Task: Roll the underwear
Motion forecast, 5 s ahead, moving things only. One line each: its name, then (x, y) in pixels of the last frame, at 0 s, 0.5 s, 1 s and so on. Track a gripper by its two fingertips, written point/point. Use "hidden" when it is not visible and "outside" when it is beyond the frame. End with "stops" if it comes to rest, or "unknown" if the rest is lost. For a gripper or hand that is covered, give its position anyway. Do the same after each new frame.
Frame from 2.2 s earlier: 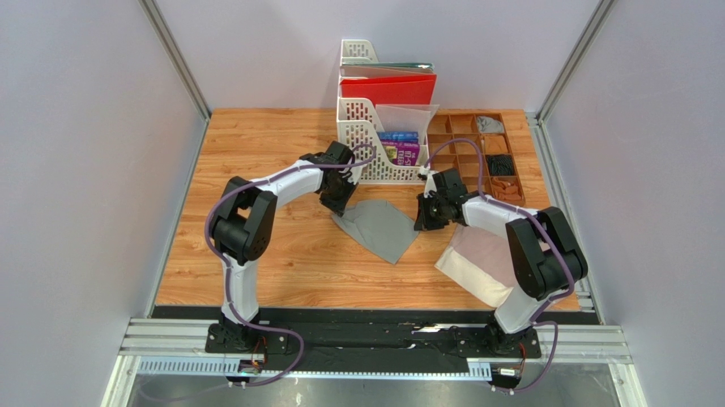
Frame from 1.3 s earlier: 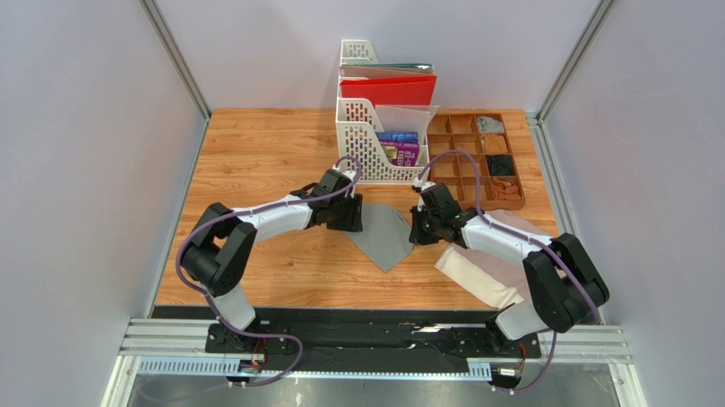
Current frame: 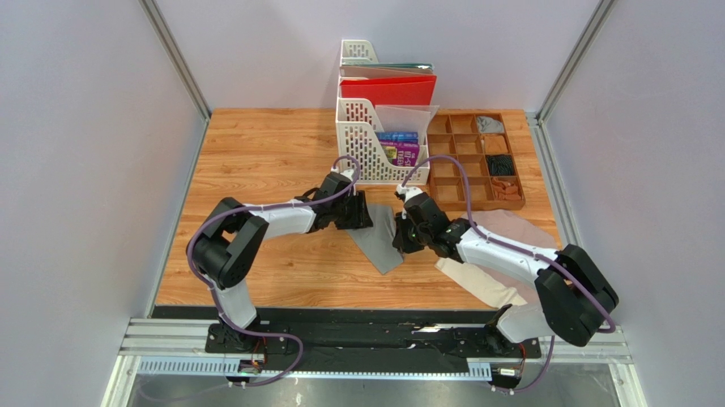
robot's left gripper: (360, 225)/(372, 224) (361, 225)/(373, 224) (361, 225)/(373, 223) (361, 225)/(374, 224) (363, 226)/(375, 225) (361, 216)/(374, 215) (361, 230)/(370, 229) (361, 239)/(370, 238) (365, 240)/(369, 240) stops
robot's right gripper: (395, 244)/(396, 244) (382, 258)/(382, 258) (377, 263)/(377, 262) (374, 268)/(374, 268) stops

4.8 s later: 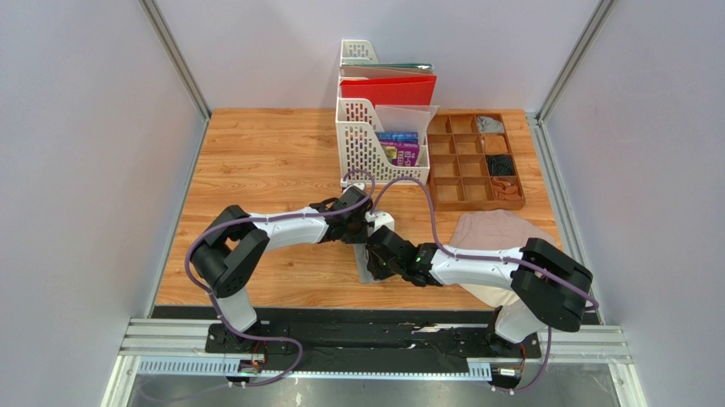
robot's left gripper: (367, 239)/(367, 239) (367, 236)/(367, 236) (358, 240)/(358, 240) (357, 243)/(357, 243) (356, 245)/(356, 245) (356, 246)/(356, 246) (345, 245)/(357, 245) (347, 266)/(357, 265) (350, 273)/(359, 272) (353, 273)/(362, 271) (362, 274)/(364, 274)
robot's right gripper: (370, 267)/(370, 267) (370, 268)/(370, 268) (368, 269)/(368, 269) (362, 275)/(374, 270) (373, 259)/(382, 256) (384, 237)/(396, 235) (378, 266)/(390, 264) (373, 275)/(384, 273) stops

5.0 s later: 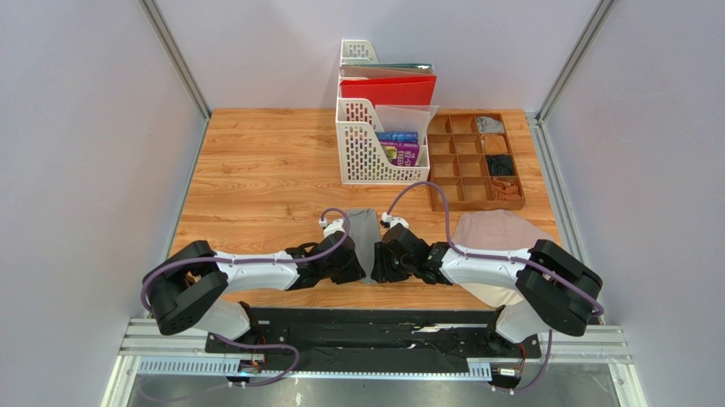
grey underwear: (364, 245) (364, 245) (364, 245) (362, 249) (359, 247) (358, 247) (357, 245) (356, 245) (354, 244) (351, 241) (347, 239)
robot's left gripper: (362, 274)/(364, 274) (362, 277)/(365, 276) (367, 275)/(367, 275) (352, 277)/(352, 277) (348, 272)/(348, 272) (347, 271)/(347, 271) (347, 270)/(347, 270) (345, 272)/(345, 272) (334, 270)/(345, 266) (319, 268)/(331, 264) (313, 259)/(325, 257)
robot's right gripper: (373, 276)/(383, 275) (379, 276)/(381, 275) (379, 276)/(382, 276) (376, 271)/(388, 262) (355, 294)/(365, 278) (350, 291)/(361, 276) (349, 284)/(357, 274) (355, 278)/(355, 278) (356, 275)/(356, 275) (353, 263)/(353, 263) (352, 250)/(352, 250)

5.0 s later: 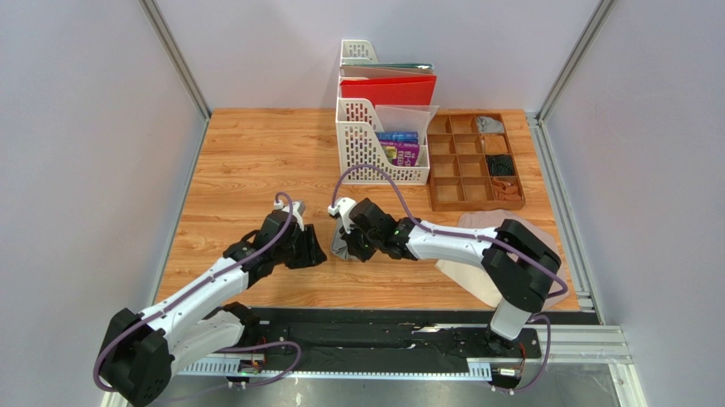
grey underwear: (347, 239) (348, 230) (351, 226) stops
robot's left gripper: (313, 259)/(325, 257) (318, 253)/(331, 254) (324, 243)/(338, 246) (336, 229)/(349, 235) (340, 230)/(352, 238) (343, 231)/(354, 238) (342, 225)/(344, 226) (341, 226)/(342, 227) (340, 229)/(341, 229) (339, 231)/(340, 231) (332, 233)/(342, 234)
robot's right gripper: (352, 250)/(352, 250) (356, 242)/(356, 242) (355, 237)/(356, 237) (356, 236)/(357, 236) (357, 236)/(358, 236) (357, 235)/(357, 235) (357, 235)/(358, 235) (361, 234)/(373, 229) (360, 239)/(373, 239) (352, 236)/(363, 237) (359, 236)/(359, 236)

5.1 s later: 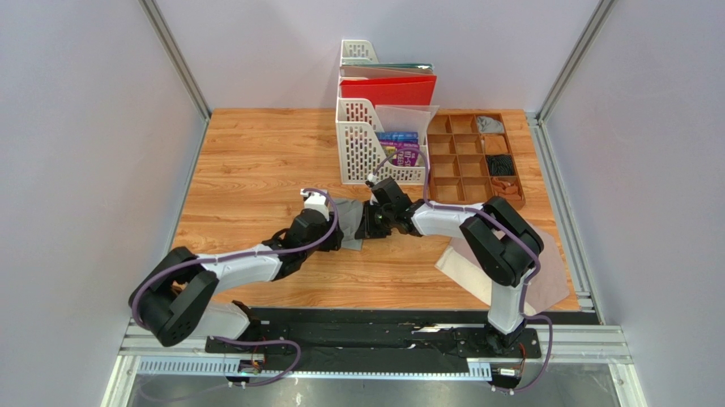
grey underwear: (349, 224) (349, 224) (349, 224) (350, 225) (353, 232) (355, 246) (355, 251) stops
robot's left gripper: (329, 232)/(342, 233) (329, 238)/(344, 239) (329, 234)/(343, 235) (338, 232)/(341, 232) (343, 241)/(343, 241) (344, 256)/(344, 256) (342, 263)/(342, 263) (343, 264)/(343, 264) (342, 262)/(342, 262) (335, 263)/(344, 259) (322, 251)/(332, 248)
robot's right gripper: (358, 236)/(359, 236) (358, 237)/(358, 237) (358, 237)/(358, 237) (358, 237)/(359, 237) (359, 235)/(370, 231) (357, 270)/(369, 258) (344, 288)/(355, 271) (351, 281)/(363, 266) (356, 274)/(360, 268) (353, 279)/(355, 277) (351, 273)/(352, 272)

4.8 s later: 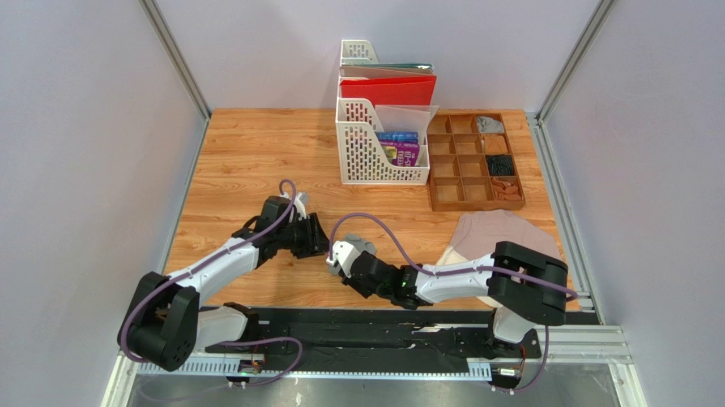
grey underwear: (353, 254) (349, 253) (351, 250) (355, 247) (356, 244) stops
robot's left gripper: (324, 252)/(335, 249) (321, 251)/(331, 249) (321, 245)/(331, 244) (327, 245)/(336, 247) (333, 246)/(343, 250) (336, 240)/(345, 244) (343, 239)/(343, 239) (349, 230)/(349, 230) (352, 235)/(352, 235) (351, 236)/(351, 236) (342, 231)/(350, 233)
robot's right gripper: (351, 277)/(352, 276) (351, 266)/(352, 264) (355, 258)/(357, 257) (360, 254)/(361, 254) (358, 253)/(359, 252) (358, 253)/(359, 252) (355, 254)/(362, 251) (363, 244)/(379, 238) (365, 241)/(373, 237) stops

